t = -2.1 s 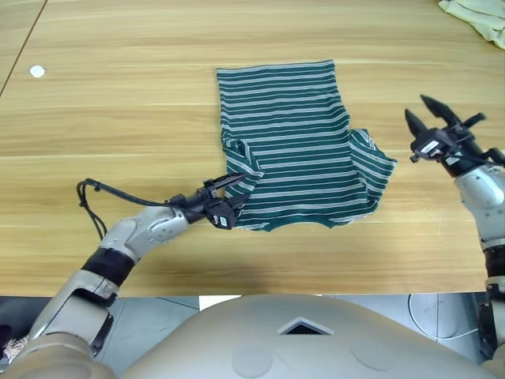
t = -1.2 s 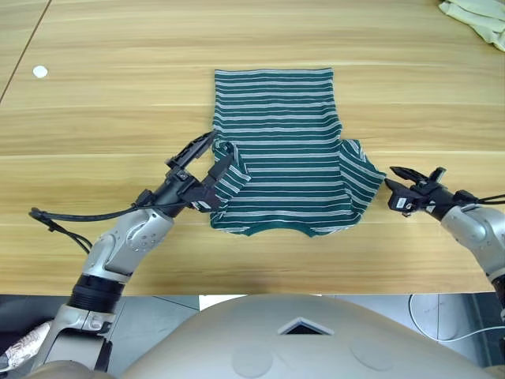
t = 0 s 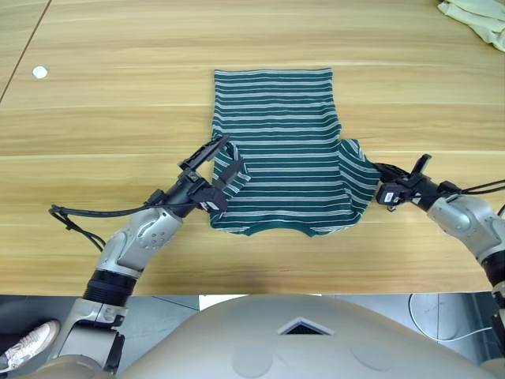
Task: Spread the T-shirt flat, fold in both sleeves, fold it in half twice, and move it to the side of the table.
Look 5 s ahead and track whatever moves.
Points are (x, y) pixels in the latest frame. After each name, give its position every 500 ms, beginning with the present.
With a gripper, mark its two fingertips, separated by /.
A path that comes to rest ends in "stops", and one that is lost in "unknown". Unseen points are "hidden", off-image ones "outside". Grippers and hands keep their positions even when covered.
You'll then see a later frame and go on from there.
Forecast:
green striped T-shirt: (283, 155) (282, 153) (279, 152) (278, 152) (278, 152) (278, 152) (278, 152) (279, 156) (281, 161) (280, 133) (278, 120)
left gripper: (229, 137)/(243, 159) (227, 138)/(243, 160) (230, 141)/(243, 163) (218, 145)/(232, 167) (171, 156)/(182, 181) (222, 193)/(220, 221) (229, 205)/(224, 220) (234, 211)/(230, 219) (238, 215)/(234, 222) (225, 126)/(226, 132) (217, 83)/(223, 93)
right gripper: (373, 163)/(374, 169) (367, 161)/(368, 166) (343, 152)/(345, 156) (339, 157)/(330, 170) (388, 137)/(371, 161) (367, 193)/(362, 216) (353, 199)/(351, 220) (350, 218)/(351, 223) (355, 211)/(355, 217) (354, 124)/(353, 129) (349, 74)/(342, 86)

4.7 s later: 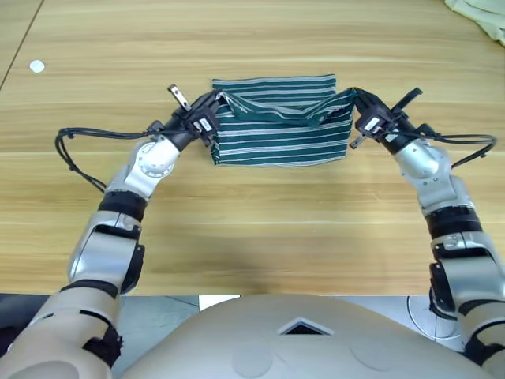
green striped T-shirt: (279, 122) (277, 118) (275, 116) (289, 138) (306, 161) (304, 160) (279, 154) (277, 160) (276, 166) stops
left gripper: (220, 91)/(223, 96) (216, 77)/(224, 91) (191, 49)/(212, 73) (183, 46)/(206, 69) (209, 65)/(227, 86) (295, 115)/(297, 142) (252, 134)/(257, 154) (237, 163)/(239, 184) (222, 193)/(222, 214) (225, 201)/(224, 218) (232, 203)/(230, 215)
right gripper: (354, 88)/(353, 94) (345, 64)/(335, 81) (306, 51)/(292, 79) (302, 111)/(295, 138) (333, 138)/(326, 163) (400, 20)/(365, 42) (378, 53)/(348, 76) (364, 126)/(346, 149) (351, 199)/(344, 222) (340, 212)/(338, 234) (329, 211)/(329, 230)

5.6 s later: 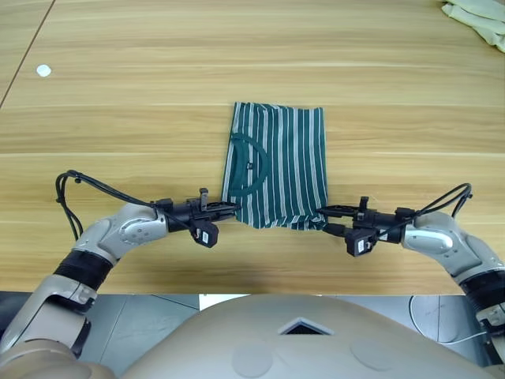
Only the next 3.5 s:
green striped T-shirt: (276, 167) (276, 172) (273, 160) (273, 147) (273, 136) (287, 136) (374, 143) (444, 148)
left gripper: (241, 206)/(238, 212) (249, 224)/(245, 230) (238, 171)/(238, 178) (236, 139)/(238, 150) (224, 108)/(229, 123) (178, 88)/(194, 101) (162, 91)/(181, 98) (149, 94)/(170, 96)
right gripper: (316, 210)/(320, 227) (329, 205)/(329, 212) (329, 163)/(331, 169) (322, 121)/(320, 133) (305, 87)/(299, 106) (280, 89)/(273, 121) (381, 113)/(374, 133) (462, 133)/(455, 142)

